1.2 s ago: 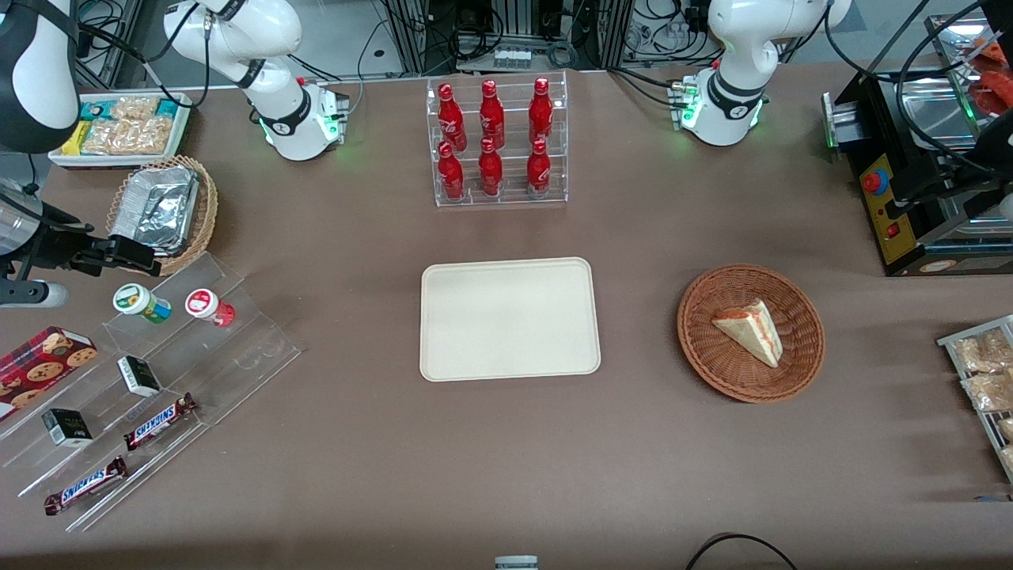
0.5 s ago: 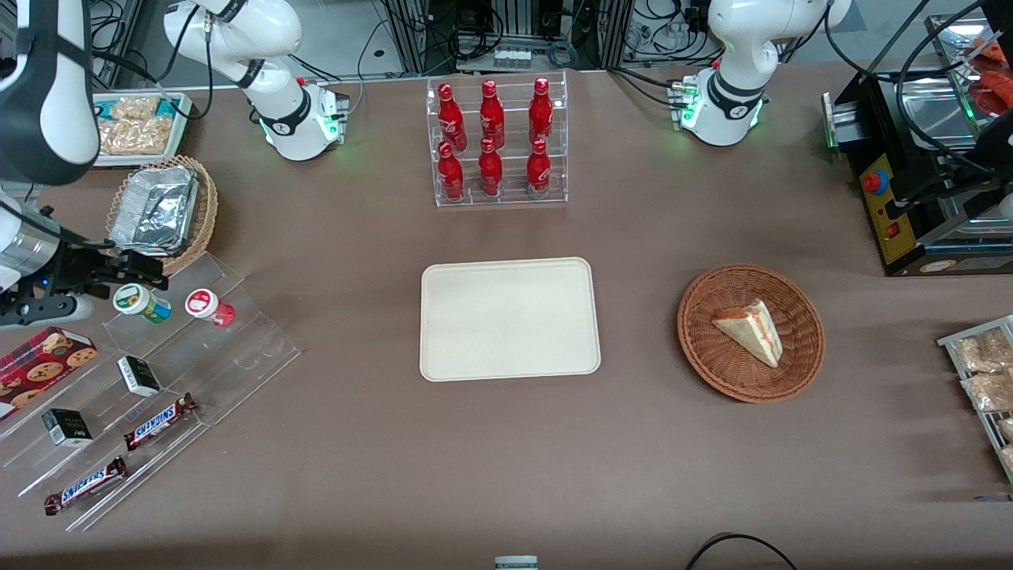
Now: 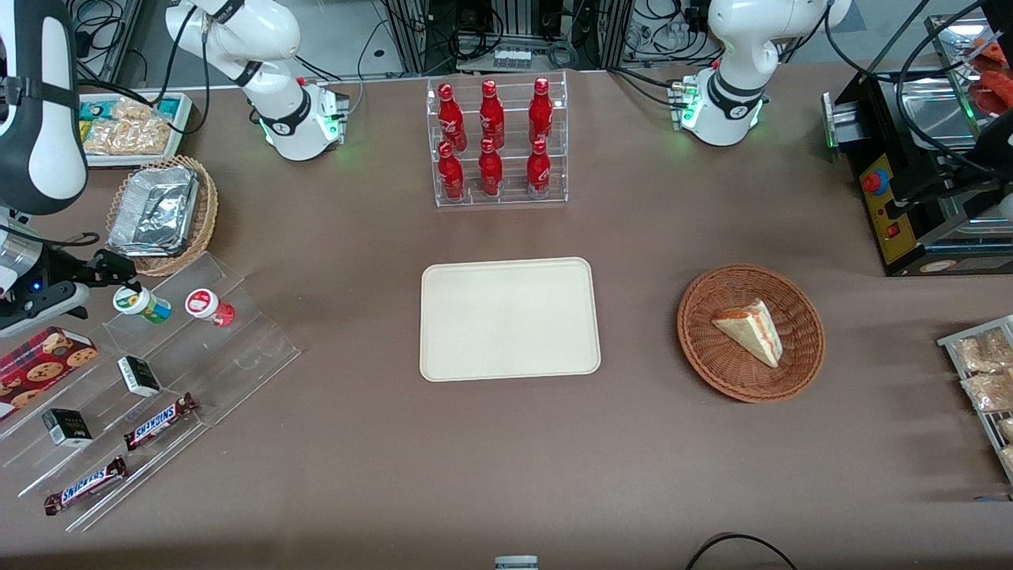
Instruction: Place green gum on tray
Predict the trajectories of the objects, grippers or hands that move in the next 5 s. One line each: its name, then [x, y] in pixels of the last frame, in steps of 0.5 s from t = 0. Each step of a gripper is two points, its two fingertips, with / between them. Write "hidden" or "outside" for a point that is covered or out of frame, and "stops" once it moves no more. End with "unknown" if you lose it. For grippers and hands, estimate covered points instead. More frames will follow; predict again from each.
green gum bottle: [141, 302] [141, 302] [141, 302] [141, 302] [139, 302] [151, 298] [242, 291] hidden hidden hidden hidden
gripper: [89, 313]/[139, 290] [101, 310]/[145, 284] [107, 313]/[151, 287] [113, 316]/[154, 292] [122, 317]/[150, 300] [122, 309]/[151, 290] [257, 292]/[287, 277] [398, 281]/[428, 275] [476, 300]/[503, 298] [490, 307]/[516, 306] [482, 310]/[520, 309]

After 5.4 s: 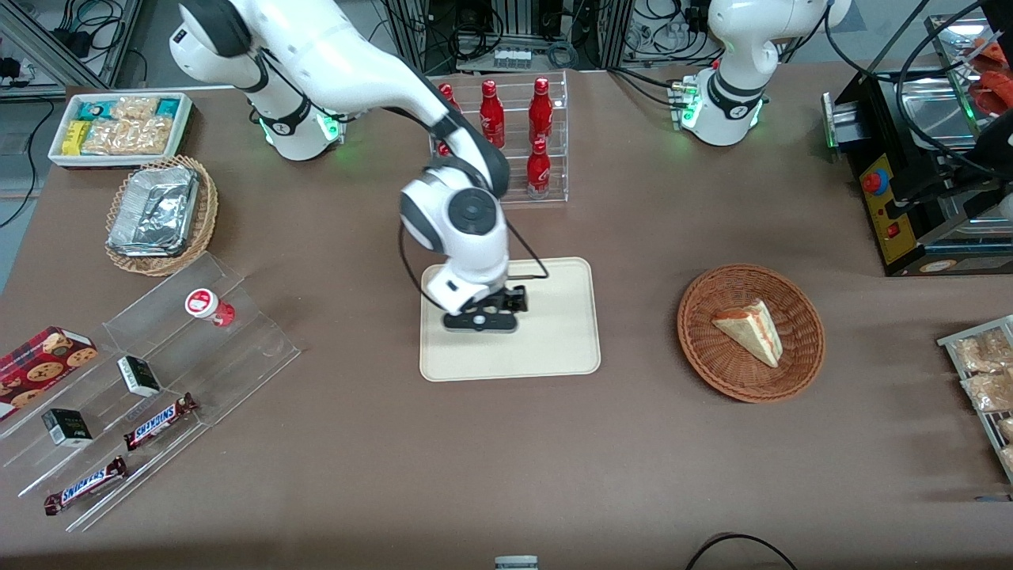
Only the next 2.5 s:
gripper: [465, 313]/[509, 314] [382, 275]/[432, 281] [237, 267]/[293, 268] [122, 270]/[178, 273] [97, 272]/[154, 271] [106, 272]/[163, 269]

